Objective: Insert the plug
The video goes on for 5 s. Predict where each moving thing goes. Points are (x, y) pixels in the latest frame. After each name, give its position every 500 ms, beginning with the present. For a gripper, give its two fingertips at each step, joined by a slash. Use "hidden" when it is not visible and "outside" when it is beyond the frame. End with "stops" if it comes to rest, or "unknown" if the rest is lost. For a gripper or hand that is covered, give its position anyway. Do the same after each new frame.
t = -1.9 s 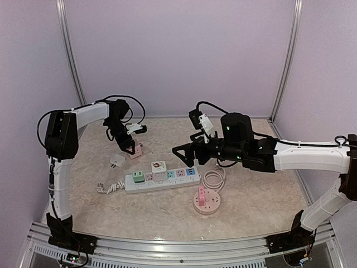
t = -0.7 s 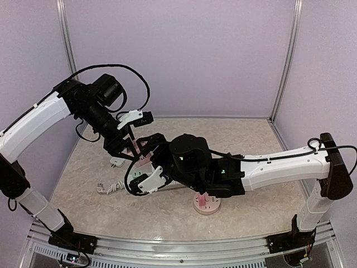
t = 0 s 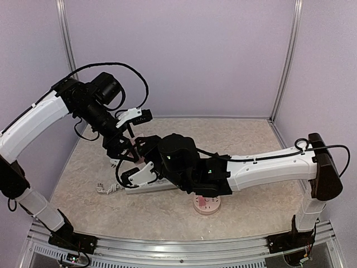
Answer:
pink cube socket: (137, 153) (162, 102) (160, 94) (160, 89) (159, 89) (158, 93) (157, 110) (155, 114) (155, 117) (155, 119) (157, 123)
robot's left gripper: (135, 143)/(137, 160) (120, 87)/(119, 114) (137, 80)/(131, 112) (151, 80)/(150, 101) (154, 79)/(153, 104) (154, 84)/(154, 103) (151, 102)/(152, 121) (150, 105)/(151, 124) (150, 108)/(150, 127) stops
robot's right gripper: (146, 153)/(139, 140) (158, 115)/(167, 97) (158, 104)/(160, 86) (159, 101)/(161, 85) (158, 103)/(160, 86) (157, 106)/(159, 89) (156, 115)/(166, 86) (153, 126)/(158, 97) (154, 130)/(157, 104) (154, 130)/(156, 106) (154, 126)/(155, 107)

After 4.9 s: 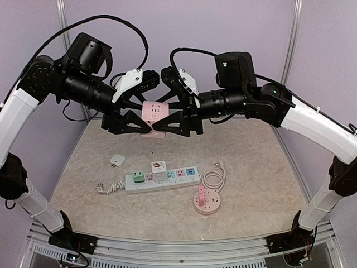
pink cube socket: (155, 119) (164, 134) (173, 149) (179, 161) (181, 164) (182, 164) (182, 166) (179, 166) stops
robot's left gripper: (150, 110)/(149, 129) (148, 105)/(149, 132) (109, 124)/(118, 139) (93, 134)/(105, 144) (91, 136)/(102, 146) stops
robot's right gripper: (154, 126)/(155, 107) (155, 126)/(157, 107) (177, 149)/(178, 137) (181, 164)/(180, 153) (182, 167)/(179, 156) (185, 166)/(182, 156) (183, 169)/(180, 158) (180, 168)/(177, 158) stops

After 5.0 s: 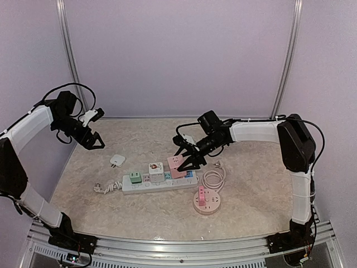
flat white plug adapter: (118, 160) (118, 160) (118, 160) (118, 160) (118, 160) (118, 160) (118, 160) (118, 160) (118, 161) (119, 161) (121, 144)
robot's left gripper: (92, 137)/(104, 146) (92, 137)/(103, 146) (92, 137)/(103, 146) (92, 137)/(103, 146) (92, 137)/(103, 146) (92, 137)/(103, 146) (94, 139)/(105, 148) (113, 149)/(127, 156) (114, 160)/(128, 165) (115, 160)/(125, 165) (114, 144)/(123, 151)
robot's right gripper: (178, 170)/(175, 159) (178, 171)/(175, 161) (178, 171)/(174, 160) (178, 172)/(175, 161) (179, 177)/(178, 166) (178, 176)/(177, 166) (180, 172)/(181, 154) (186, 153)/(197, 137) (186, 153)/(199, 139) (186, 154)/(199, 140) (181, 125)/(196, 122)

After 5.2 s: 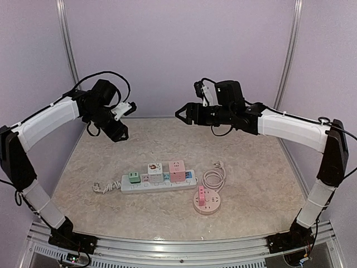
flat white plug adapter: (122, 135) (131, 119) (132, 121) (132, 120) (149, 145) (157, 153) (159, 155) (159, 153) (166, 153) (171, 151) (171, 151)
robot's left gripper: (118, 129)/(127, 139) (128, 113)/(136, 128) (128, 114)/(135, 130) (127, 113)/(135, 131) (99, 111)/(105, 130) (121, 149)/(121, 172) (151, 153)/(153, 164) (154, 153)/(154, 155) (161, 150)/(161, 152) (167, 149)/(167, 151) (166, 148)/(167, 151)
robot's right gripper: (175, 115)/(188, 116) (141, 111)/(151, 114) (132, 116)/(139, 119) (133, 121)/(134, 121) (153, 145)/(153, 142) (162, 155)/(162, 151) (163, 155)/(163, 152) (161, 156)/(160, 153) (179, 155)/(179, 143) (175, 154)/(175, 147) (177, 153)/(176, 150)

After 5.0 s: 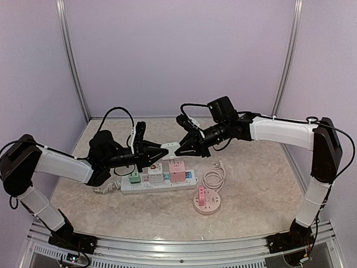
pink cube socket: (177, 171) (177, 171) (177, 171) (177, 171) (177, 171) (177, 171) (177, 172) (178, 173) (178, 175) (178, 178) (180, 180)
flat white plug adapter: (171, 151) (176, 152) (176, 154) (176, 155) (176, 155) (176, 156) (176, 157) (176, 159) (177, 161) (178, 164) (179, 168)
robot's left gripper: (166, 148)/(167, 151) (168, 152)/(170, 159) (171, 155)/(172, 158) (171, 156)/(172, 158) (171, 157)/(172, 159) (171, 158)/(172, 160) (172, 159)/(173, 162) (172, 160)/(173, 163) (172, 164)/(172, 167) (174, 166)/(174, 170) (175, 168)/(175, 172)
robot's right gripper: (177, 153)/(176, 151) (181, 156)/(181, 153) (182, 157)/(181, 155) (181, 158)/(181, 156) (181, 159)/(180, 157) (180, 160)/(180, 157) (181, 161)/(181, 159) (181, 163)/(181, 160) (181, 166)/(181, 164) (183, 174)/(183, 166) (183, 184)/(183, 168)

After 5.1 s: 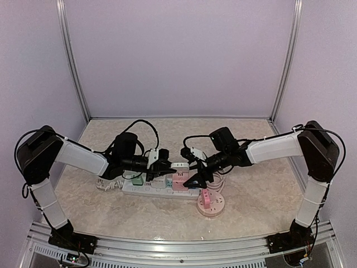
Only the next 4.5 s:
pink cube socket: (180, 180) (180, 182) (180, 181) (180, 180) (180, 178) (180, 176) (180, 174) stops
flat white plug adapter: (180, 168) (180, 169) (179, 167) (179, 166) (179, 165) (180, 164) (180, 162) stops
robot's left gripper: (175, 169)/(175, 172) (175, 170)/(175, 174) (175, 169)/(175, 173) (174, 168)/(174, 171) (175, 167)/(175, 170) (175, 168)/(175, 171) (172, 165)/(173, 186) (157, 152)/(160, 176) (89, 150)/(106, 163) (58, 148)/(79, 150)
robot's right gripper: (184, 186)/(184, 170) (184, 187)/(185, 174) (184, 185)/(184, 174) (184, 183)/(183, 172) (184, 180)/(184, 169) (184, 179)/(184, 168) (185, 177)/(185, 161) (189, 164)/(191, 144) (229, 129)/(245, 129) (265, 146)/(284, 150)

